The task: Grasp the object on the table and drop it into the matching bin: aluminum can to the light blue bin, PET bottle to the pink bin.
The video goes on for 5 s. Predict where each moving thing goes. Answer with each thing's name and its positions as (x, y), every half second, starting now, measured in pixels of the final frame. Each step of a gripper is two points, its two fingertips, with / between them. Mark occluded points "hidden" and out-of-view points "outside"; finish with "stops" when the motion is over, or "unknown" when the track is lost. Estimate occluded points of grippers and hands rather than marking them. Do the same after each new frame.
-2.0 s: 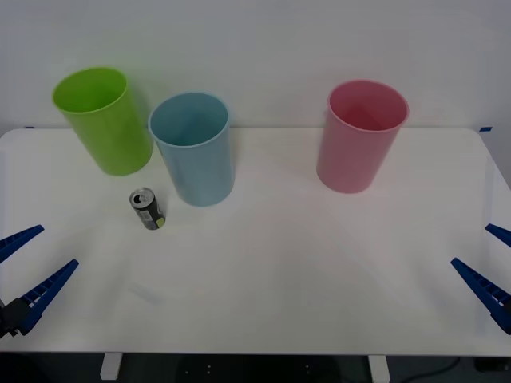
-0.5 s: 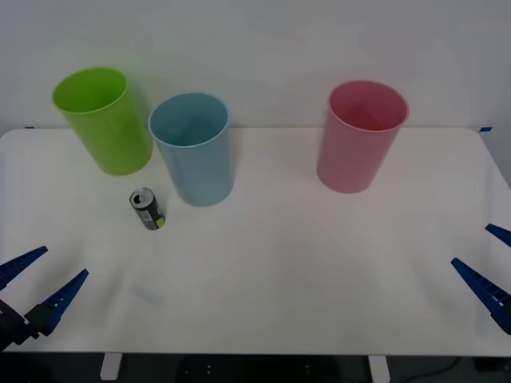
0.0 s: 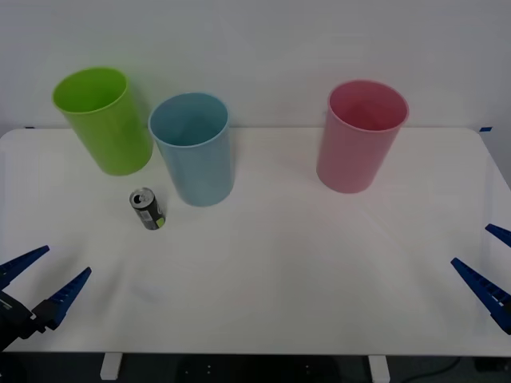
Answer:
black aluminum soda can: (147, 209) (147, 209) (147, 209) (147, 209) (147, 209) (147, 209) (147, 209) (146, 209) (144, 208) (135, 204) (122, 197)
robot's left gripper: (87, 271)/(48, 251) (105, 256)/(69, 239) (123, 243)/(89, 228) (140, 232)/(106, 219) (155, 222)/(120, 211) (161, 216)/(128, 204) (168, 211)/(134, 199) (167, 208)/(142, 200) (155, 205)/(153, 204) (153, 202)/(151, 201) (136, 194)/(134, 193)

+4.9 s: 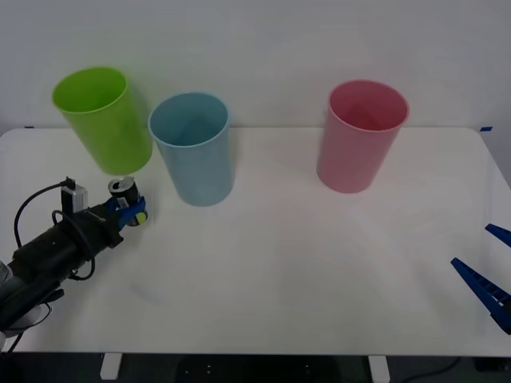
black aluminum soda can: (128, 201) (105, 186) (83, 165) (75, 131) (93, 102) (123, 77) (157, 71) (172, 68) (179, 72) (188, 100) hidden
robot's left gripper: (141, 196)/(139, 195) (121, 182)/(119, 181) (97, 159)/(95, 158) (90, 127)/(88, 126) (99, 89)/(96, 88) (138, 72)/(136, 71) (171, 66)/(169, 65) (185, 63)/(182, 62) (191, 64)/(188, 63) (202, 68)/(175, 56) (203, 70)/(162, 54)

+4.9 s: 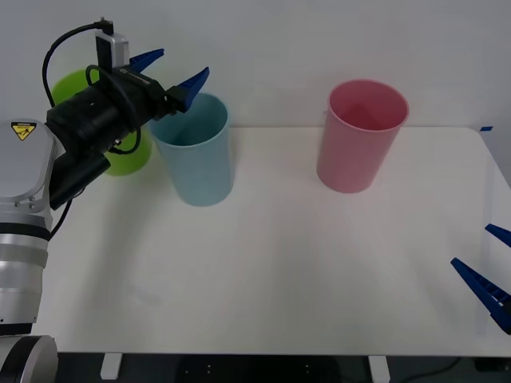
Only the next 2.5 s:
robot's left gripper: (204, 71)/(164, 53) (186, 75)/(147, 60) (159, 96)/(122, 78) (126, 130)/(88, 106) (69, 178)/(24, 145) (10, 214)/outside

